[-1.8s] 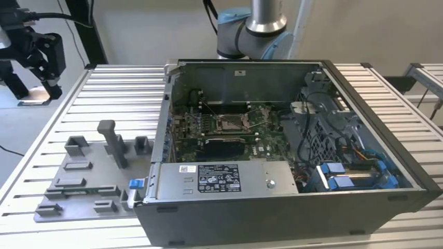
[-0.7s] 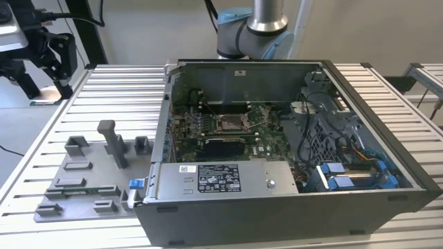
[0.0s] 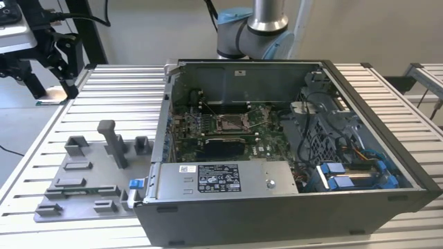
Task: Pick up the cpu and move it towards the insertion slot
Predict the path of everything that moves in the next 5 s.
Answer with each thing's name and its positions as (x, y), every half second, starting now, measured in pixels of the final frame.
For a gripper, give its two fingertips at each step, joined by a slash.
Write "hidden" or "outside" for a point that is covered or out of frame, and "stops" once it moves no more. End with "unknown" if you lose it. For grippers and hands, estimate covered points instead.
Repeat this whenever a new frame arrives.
square CPU chip: (54, 96) (55, 96) (56, 96) (56, 96) (57, 96) (57, 96) (57, 96) (60, 96) (72, 96) (80, 95) (84, 95)
black two-finger gripper: (40, 96)/(72, 95) (41, 96)/(73, 95) (42, 96)/(74, 95) (42, 96)/(74, 95) (43, 96)/(75, 95) (43, 96)/(75, 95) (43, 96)/(75, 95) (46, 96)/(78, 95) (59, 96)/(90, 95) (66, 96)/(98, 95) (71, 95)/(101, 95)

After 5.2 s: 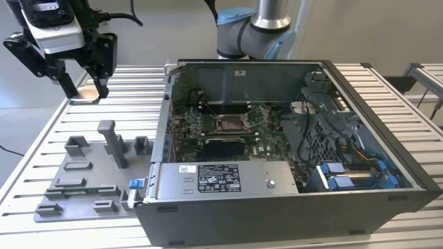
square CPU chip: (87, 95) (93, 95) (99, 95) (105, 95) (112, 95) (120, 94) (130, 94) (140, 94) (151, 93) (164, 93) (178, 93)
black two-finger gripper: (73, 95)/(103, 95) (79, 95)/(110, 95) (86, 95)/(116, 95) (92, 95)/(122, 95) (98, 95)/(128, 95) (107, 95)/(137, 95) (116, 94)/(146, 94) (125, 94)/(155, 94) (136, 94)/(166, 94) (150, 94)/(179, 94) (163, 93)/(193, 93)

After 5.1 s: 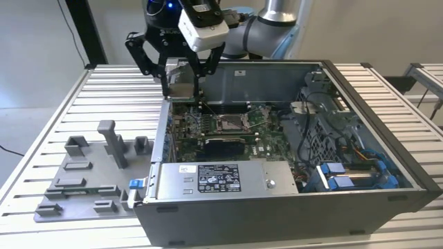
square CPU chip: (181, 93) (195, 92) (207, 92) (219, 91) (231, 91) (242, 91) (247, 90) (246, 89) (244, 85) (241, 82) (239, 77)
black two-finger gripper: (166, 93)/(196, 93) (180, 93)/(209, 93) (192, 93)/(222, 93) (204, 93)/(233, 93) (216, 93)/(245, 93) (228, 93)/(256, 93) (233, 92)/(261, 92) (232, 91)/(260, 91) (230, 87)/(258, 87) (228, 84)/(255, 84) (226, 79)/(252, 79)

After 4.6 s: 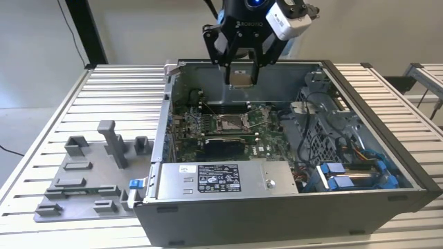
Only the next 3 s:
square CPU chip: (240, 81) (239, 76) (237, 72) (235, 67) (236, 65) stops
black two-finger gripper: (227, 83)/(254, 83) (226, 79)/(252, 79) (224, 74)/(250, 74) (224, 69)/(248, 69) (224, 68)/(248, 68) stops

